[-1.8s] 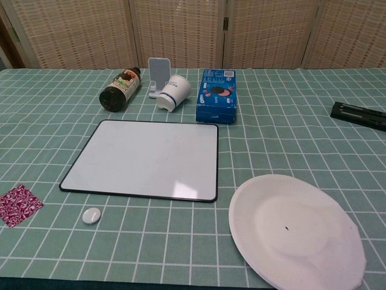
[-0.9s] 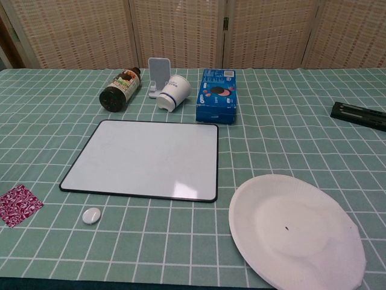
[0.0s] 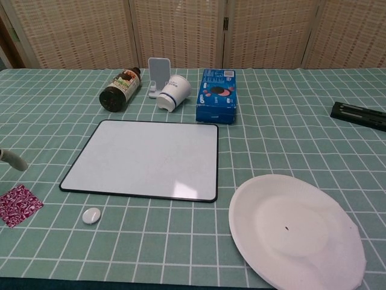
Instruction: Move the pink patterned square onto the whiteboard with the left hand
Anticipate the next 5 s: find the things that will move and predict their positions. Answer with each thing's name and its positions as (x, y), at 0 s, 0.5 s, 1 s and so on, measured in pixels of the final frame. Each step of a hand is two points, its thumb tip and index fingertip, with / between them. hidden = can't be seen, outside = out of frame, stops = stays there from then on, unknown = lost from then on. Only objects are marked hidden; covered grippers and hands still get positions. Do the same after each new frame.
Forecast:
pink patterned square: (17, 205) (17, 205) (17, 205) (17, 205) (15, 207) (14, 208) (12, 208) (12, 194) (44, 158) (93, 139) (122, 147)
left robot hand: (0, 201)/(26, 169) (0, 213)/(32, 184) (0, 214)/(36, 190) (0, 214)/(36, 192) (0, 214)/(34, 194) (0, 214)/(31, 196) (0, 213)/(26, 196) (0, 199)/(22, 183) (29, 163)/(52, 147) (78, 145)/(101, 129) (102, 151)/(127, 134)

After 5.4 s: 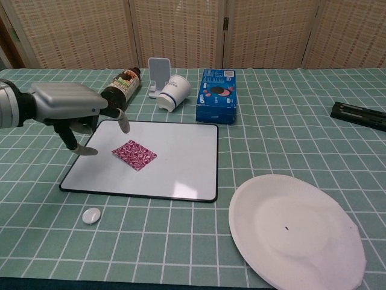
round white magnet: (91, 216) (91, 216) (91, 216) (91, 216) (90, 214) (92, 213) (90, 216) (87, 193) (98, 160) (120, 144) (132, 146)
left robot hand: (98, 152)/(127, 133) (70, 181)/(101, 167) (69, 213)/(102, 200) (82, 220)/(111, 209) (86, 220)/(110, 210) (84, 218)/(104, 209) (83, 221)/(100, 211) (81, 199)/(97, 188) (93, 166)/(106, 154) (115, 150)/(126, 139) (128, 151)/(138, 141)

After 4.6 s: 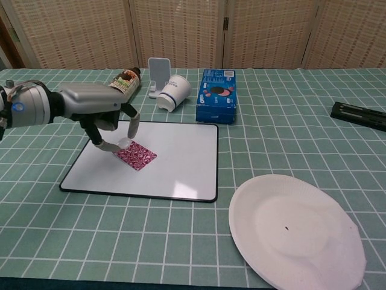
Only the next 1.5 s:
round white magnet: (124, 143) (134, 147) (136, 152) (136, 152)
left robot hand: (120, 149)/(130, 138) (130, 152)/(141, 142) (129, 142)/(148, 126) (49, 106)/(65, 84)

